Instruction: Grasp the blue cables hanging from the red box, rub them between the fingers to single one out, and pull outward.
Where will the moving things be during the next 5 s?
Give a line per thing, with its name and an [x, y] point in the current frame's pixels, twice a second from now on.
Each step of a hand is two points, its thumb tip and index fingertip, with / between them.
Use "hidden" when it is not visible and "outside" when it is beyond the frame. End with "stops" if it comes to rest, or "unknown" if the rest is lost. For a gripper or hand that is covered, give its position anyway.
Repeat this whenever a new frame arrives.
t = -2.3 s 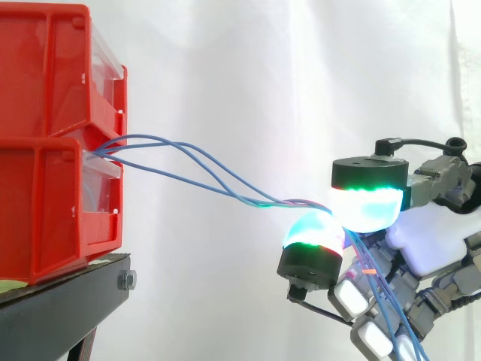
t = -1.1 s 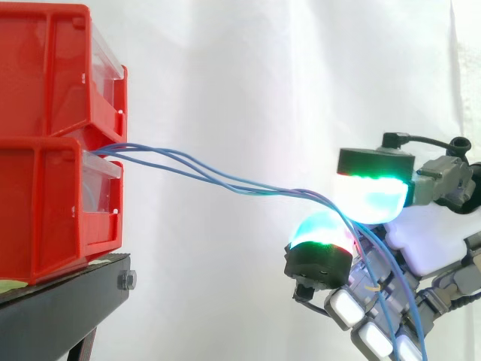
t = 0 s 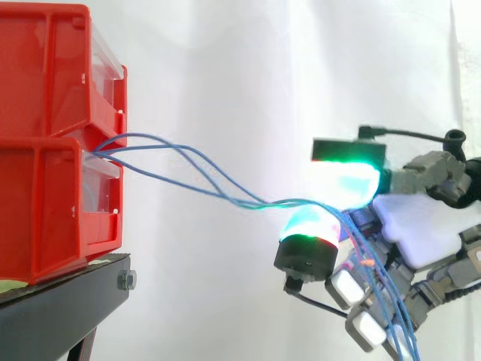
blue cables: [275, 203] [276, 194] [275, 196] [275, 197] [276, 197] [276, 197] [276, 199] [274, 195] [273, 188] [274, 192] [266, 201]
robot hand with glowing fingertips: [331, 202]/[320, 209] [344, 200]/[319, 199] [357, 219]/[322, 201] [334, 194]/[323, 204] [331, 192]/[324, 203] [329, 189]/[324, 202] [329, 193]/[324, 204] [340, 206]/[323, 207] [348, 207]/[323, 206] [340, 199]/[323, 207] [348, 209]/[324, 207]

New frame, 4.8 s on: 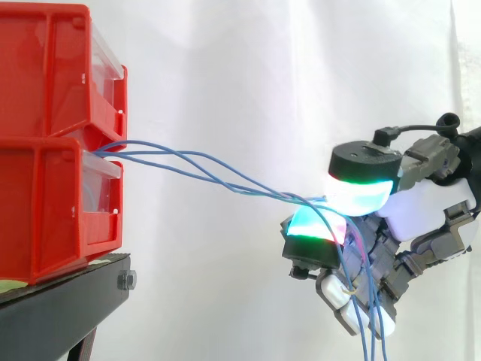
blue cables: [274, 195] [254, 210] [254, 212] [254, 214] [254, 217] [243, 240] [235, 251] [229, 252] stops
robot hand with glowing fingertips: [346, 210]/[323, 208] [350, 207]/[325, 205] [346, 210]/[327, 212] [342, 213]/[330, 218] [338, 216]/[333, 224] [371, 266]/[368, 276] [364, 257]/[360, 267] [336, 218]/[330, 226] [333, 212]/[327, 220] stops

